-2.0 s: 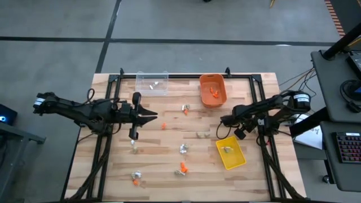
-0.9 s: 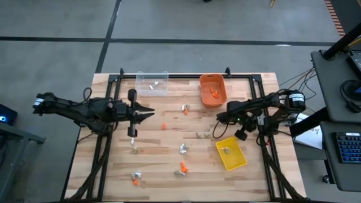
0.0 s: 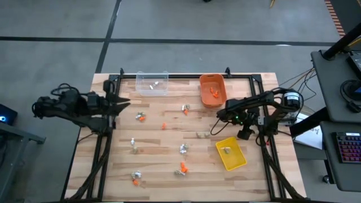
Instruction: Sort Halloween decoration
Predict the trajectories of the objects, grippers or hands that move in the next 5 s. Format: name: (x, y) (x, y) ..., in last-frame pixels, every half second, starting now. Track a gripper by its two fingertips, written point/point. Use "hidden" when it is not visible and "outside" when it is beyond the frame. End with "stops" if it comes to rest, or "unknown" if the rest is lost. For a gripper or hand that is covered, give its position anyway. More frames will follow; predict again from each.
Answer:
robot's left gripper: (129, 100)/(129, 102) (115, 93)/(115, 96) (105, 90)/(105, 92) (105, 90)/(105, 92) (95, 85)/(95, 87) (96, 85)/(96, 87) (93, 84)/(93, 86) stops

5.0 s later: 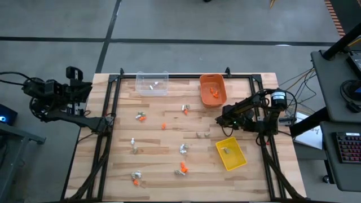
robot's right gripper: (256, 131)/(256, 131) (253, 126)/(253, 126) (254, 134)/(254, 134) (256, 134)/(256, 134) (250, 125)/(250, 125) (253, 125)/(253, 125) (248, 123)/(248, 123) (253, 130)/(255, 130) stops

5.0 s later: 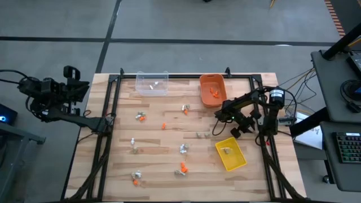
robot's right gripper: (252, 132)/(254, 130) (253, 132)/(255, 130) (252, 135)/(256, 131) (253, 136)/(256, 133) (254, 138)/(258, 134) (256, 139)/(259, 136) (251, 133)/(251, 133) (251, 131)/(251, 131) (256, 148)/(256, 148) (261, 148)/(261, 148) (260, 147)/(260, 147)

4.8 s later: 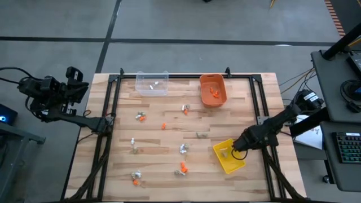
yellow plastic tray: (229, 156) (229, 156) (229, 156) (229, 156) (229, 156) (229, 156) (228, 153) (227, 153) (229, 151) (232, 149) (232, 149)
small gray Halloween decoration: (224, 154) (224, 154) (224, 154) (224, 154) (224, 154) (224, 154) (222, 151) (222, 151) (223, 149) (228, 145) (228, 145)
robot's right gripper: (260, 147)/(261, 147) (257, 145)/(257, 145) (258, 143)/(258, 143) (256, 143)/(256, 143) (257, 140)/(257, 140) (259, 140)/(259, 140) (253, 136)/(253, 136) (261, 139)/(261, 140) (260, 143)/(260, 143) (257, 145)/(257, 145) (251, 138)/(251, 138)

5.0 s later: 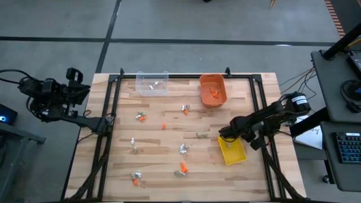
small gray Halloween decoration: (228, 145) (228, 145) (228, 146) (227, 148) (224, 150) (222, 151) (222, 150) (223, 149) (225, 148) (225, 148) hidden
robot's left gripper: (91, 87)/(90, 90) (91, 87)/(90, 89) (83, 84)/(83, 86) (82, 84)/(82, 87) (76, 82)/(76, 85) (74, 81)/(73, 83) (73, 81)/(73, 83) (73, 81)/(73, 83) (69, 79)/(69, 81) (68, 78)/(68, 80) (75, 81)/(75, 83)
robot's right gripper: (251, 138)/(251, 138) (252, 136)/(252, 136) (253, 135)/(253, 135) (259, 144)/(260, 144) (253, 141)/(256, 142) (254, 141)/(259, 144) (255, 139)/(260, 142) (255, 139)/(256, 139) (248, 130)/(248, 130) (230, 131)/(230, 131) (234, 141)/(234, 141)

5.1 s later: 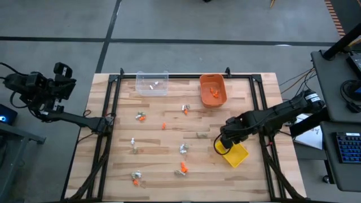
yellow plastic tray: (231, 151) (232, 150) (233, 148) (234, 147) (226, 149) stops
robot's left gripper: (77, 81)/(77, 83) (100, 91)/(100, 93) (104, 92)/(103, 94) (107, 94)/(106, 96) (112, 97)/(112, 99) (119, 101)/(119, 103) (123, 103)/(122, 105) (150, 109)/(149, 111) (155, 117)/(156, 118) (160, 124)/(161, 126) (163, 124)/(166, 129)
robot's right gripper: (235, 141)/(236, 141) (230, 137)/(230, 136) (239, 135)/(239, 135) (250, 143)/(250, 143) (247, 151)/(247, 151) (236, 137)/(236, 137) (231, 132)/(231, 132) (215, 110)/(215, 110) (192, 116)/(192, 116) (193, 118)/(193, 118) (191, 121)/(191, 121)

